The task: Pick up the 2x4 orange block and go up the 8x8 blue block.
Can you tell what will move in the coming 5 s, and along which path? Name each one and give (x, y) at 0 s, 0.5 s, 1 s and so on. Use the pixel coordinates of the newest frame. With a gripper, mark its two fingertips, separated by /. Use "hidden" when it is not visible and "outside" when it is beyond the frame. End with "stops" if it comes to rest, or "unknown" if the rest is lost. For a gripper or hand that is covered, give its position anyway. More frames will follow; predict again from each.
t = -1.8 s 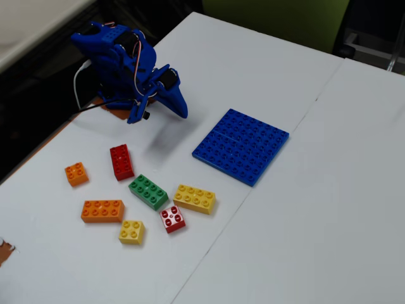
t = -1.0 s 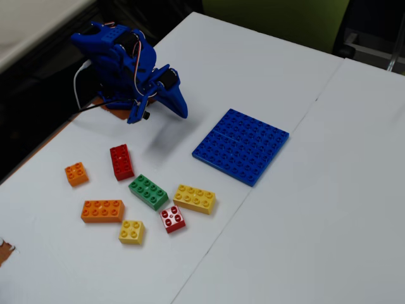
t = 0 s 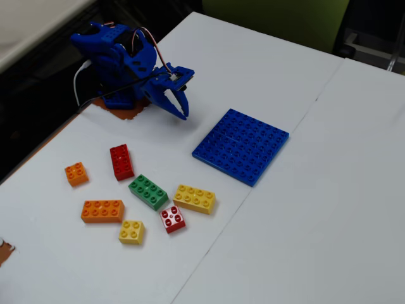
orange 2x4 block: (103, 212) (103, 212) (103, 212) (103, 212) (103, 212) (103, 212) (103, 210) (103, 209) (110, 174) (134, 114) (187, 68)
gripper: (186, 120)/(186, 120) (171, 111)/(175, 108) (136, 126)/(139, 119) (115, 167)/(124, 150) (96, 186)/(108, 168) (92, 215)/(105, 195) (101, 221)/(111, 198) (105, 221)/(110, 208) (101, 197)/(111, 186) (121, 127)/(137, 120) (181, 70)/(197, 61)

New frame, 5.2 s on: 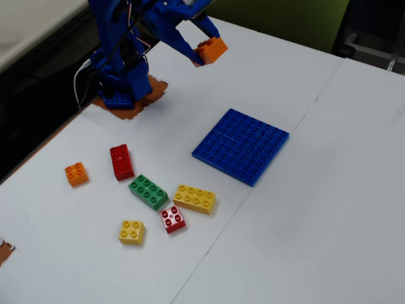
orange 2x4 block: (209, 52) (233, 107) (231, 125) (231, 120) (231, 116) (231, 113) (230, 113) (230, 113) (231, 115) (233, 118) (236, 122)
gripper: (202, 69)/(217, 59) (231, 120)/(242, 109) (230, 136)/(239, 126) (234, 135)/(244, 125) (232, 124)/(242, 114) (230, 125)/(239, 115) (233, 126)/(243, 115) (233, 126)/(243, 116) (225, 124)/(235, 114) (230, 129)/(240, 120) (233, 133)/(244, 123)

